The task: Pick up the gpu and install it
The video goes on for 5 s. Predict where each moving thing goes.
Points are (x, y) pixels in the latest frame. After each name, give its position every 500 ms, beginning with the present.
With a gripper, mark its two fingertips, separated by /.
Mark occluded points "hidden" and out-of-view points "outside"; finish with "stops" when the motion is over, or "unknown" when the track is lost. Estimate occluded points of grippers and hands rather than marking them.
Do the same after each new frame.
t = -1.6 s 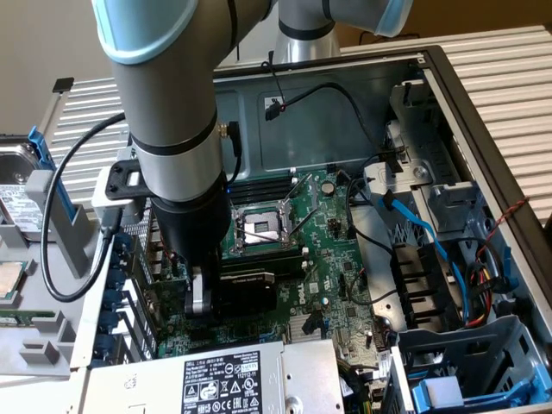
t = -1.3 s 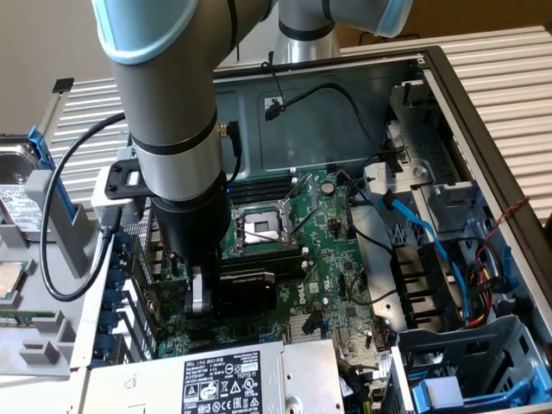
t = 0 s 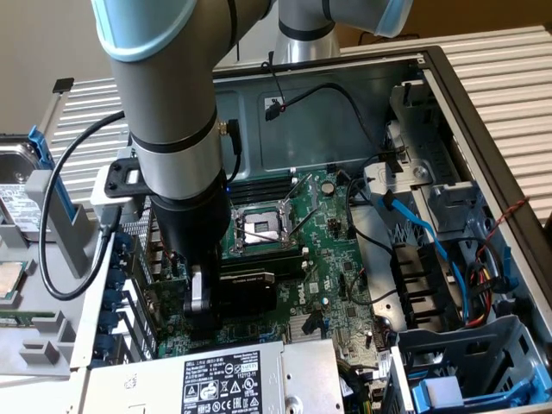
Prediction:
robot gripper: (211, 327)/(214, 294) (211, 330)/(214, 291) (211, 331)/(214, 290) (211, 331)/(214, 290) (211, 328)/(213, 287) (210, 325)/(212, 284) (210, 324)/(212, 283) (209, 321)/(212, 280) (207, 315)/(210, 274) (205, 303)/(208, 263) (203, 292)/(207, 251)

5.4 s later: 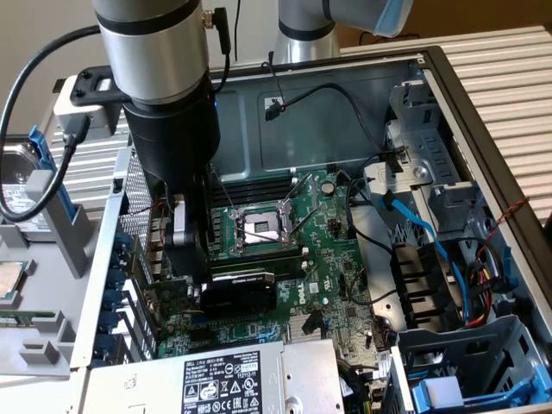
robot gripper: (202, 282)/(205, 242) (202, 282)/(205, 242) (202, 282)/(205, 242) (202, 282)/(205, 242) (202, 279)/(205, 246) (203, 273)/(204, 254) (203, 268)/(204, 259) (204, 266)/(204, 261) (209, 267)/(209, 263) (211, 270)/(211, 266) (212, 273)/(212, 268)

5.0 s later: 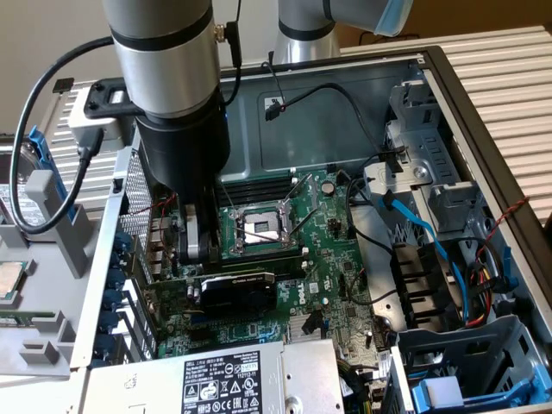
robot gripper: (212, 273)/(212, 268) (213, 279)/(213, 274) (213, 283)/(213, 279) stops

